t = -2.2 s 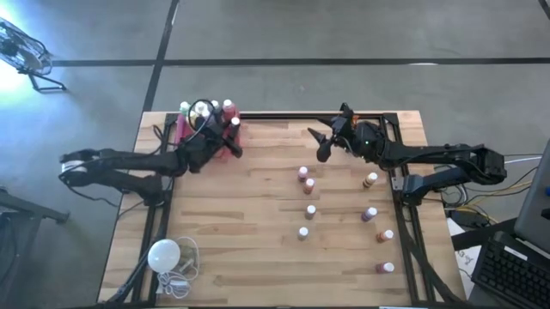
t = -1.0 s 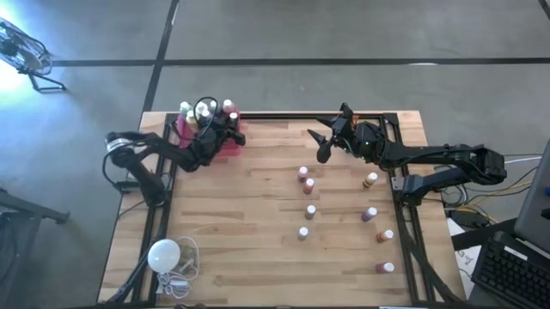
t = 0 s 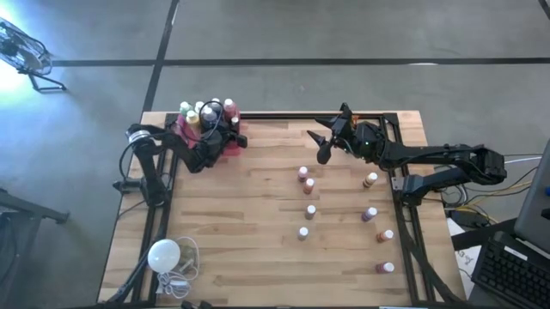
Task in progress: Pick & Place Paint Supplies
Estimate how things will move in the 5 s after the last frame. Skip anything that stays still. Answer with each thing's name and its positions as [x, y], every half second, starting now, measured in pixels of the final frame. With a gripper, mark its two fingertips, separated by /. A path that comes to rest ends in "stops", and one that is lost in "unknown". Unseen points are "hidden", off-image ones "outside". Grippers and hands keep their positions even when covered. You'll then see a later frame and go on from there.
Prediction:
robot's left gripper: [233, 121]/[238, 122] [232, 121]/[239, 124] [234, 122]/[241, 125] [235, 122]/[242, 125] [233, 118]/[241, 121] [233, 109]/[240, 113] [245, 126]/[250, 133] [250, 139]/[254, 147] stops
robot's right gripper: [307, 131]/[314, 120] [307, 132]/[315, 120] [307, 132]/[315, 121] [307, 132]/[314, 121] [307, 132]/[315, 120] [307, 132]/[314, 121] [301, 149]/[305, 137] [317, 177]/[319, 167] [333, 205]/[334, 195] [329, 230]/[328, 221] [316, 246]/[315, 238]

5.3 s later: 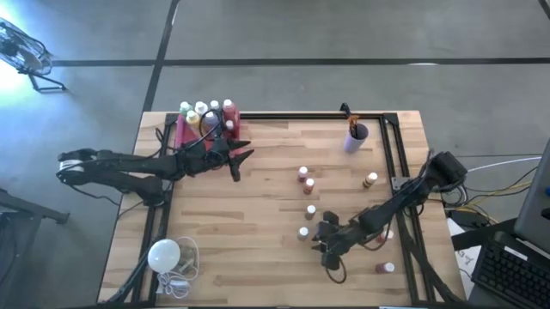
robot's left gripper: [250, 143]/[254, 150] [250, 143]/[254, 151] [250, 143]/[254, 151] [250, 143]/[254, 151] [250, 143]/[254, 151] [251, 143]/[254, 151] [251, 143]/[254, 151] [251, 143]/[254, 151] [251, 143]/[254, 151] [254, 150]/[256, 158] [264, 172]/[264, 181]
robot's right gripper: [312, 248]/[313, 242] [306, 249]/[308, 239] [307, 243]/[309, 235] [311, 248]/[314, 239] [305, 247]/[308, 238] [298, 243]/[302, 235] [294, 240]/[300, 228] [292, 237]/[298, 224] [293, 233]/[297, 226] [293, 238]/[295, 231] [293, 243]/[295, 236]

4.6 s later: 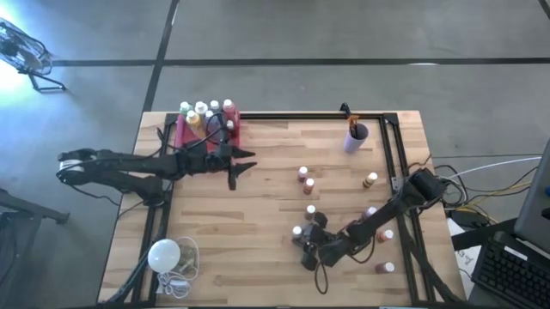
small brown paint bottle: [297, 233] [298, 237] [301, 237] [306, 232] [309, 227] [311, 222] stops
robot's left gripper: [255, 154]/[257, 162] [267, 178]/[266, 187] [281, 188]/[280, 197] [288, 204]/[284, 213] [295, 206]/[292, 216] [303, 207]/[298, 220] [307, 208]/[302, 221] [307, 210]/[302, 222] stops
robot's right gripper: [292, 240]/[295, 233] [294, 244]/[295, 237] [304, 241]/[305, 233] [310, 232]/[311, 225] [312, 226]/[313, 219] [314, 224]/[316, 217] stops

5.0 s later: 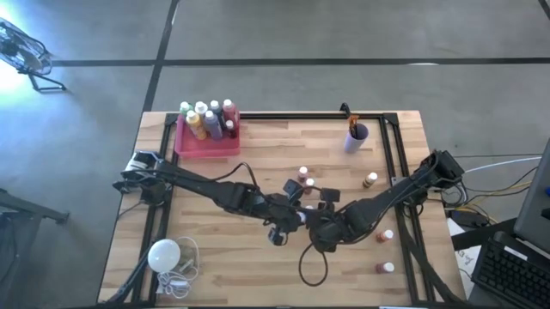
small brown paint bottle: [308, 219] [308, 219] [307, 219] [307, 219] [288, 185] [269, 152] [247, 135] [242, 131] [237, 129] [229, 129] hidden
robot's left gripper: [309, 213]/[305, 222] [308, 213]/[304, 222] [308, 214]/[305, 222] [306, 214]/[303, 222] [291, 188]/[289, 197] [265, 147]/[266, 155] [242, 130]/[245, 137] [236, 125]/[240, 130] [236, 124]/[241, 129] [224, 124]/[230, 128] [220, 128]/[226, 132]
robot's right gripper: [315, 220]/[316, 213] [315, 220]/[316, 213] [315, 220]/[316, 213] [315, 225]/[316, 214] [325, 225]/[328, 210] [324, 217]/[326, 204] [330, 214]/[332, 200] [334, 195]/[336, 181] stops

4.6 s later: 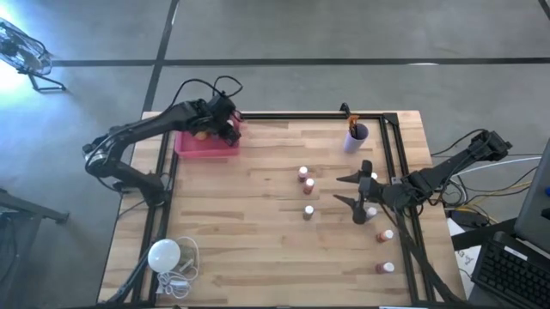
robot's left gripper: [222, 124]/[227, 128] [221, 127]/[226, 131] [220, 127]/[226, 130] [222, 128]/[228, 131] [222, 127]/[228, 130] [222, 126]/[228, 129] [221, 124]/[227, 127] [222, 121]/[229, 124] [225, 114]/[231, 118] [246, 116]/[252, 121] [266, 135]/[270, 143]

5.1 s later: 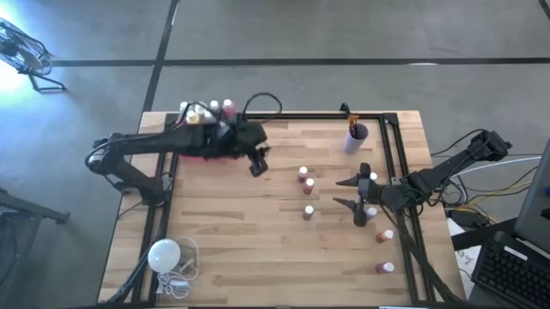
robot's left gripper: [266, 138]/[270, 146] [256, 160]/[259, 170] [255, 177]/[257, 187] [252, 181]/[254, 191] stops
robot's right gripper: [334, 199]/[336, 185] [336, 197]/[337, 185] [355, 190]/[359, 182] [334, 213]/[335, 204] [323, 231]/[326, 221] [315, 233]/[319, 224] [312, 229]/[319, 218] [309, 221]/[317, 210] [303, 220]/[311, 209] [302, 216]/[310, 205] [303, 214]/[307, 209]

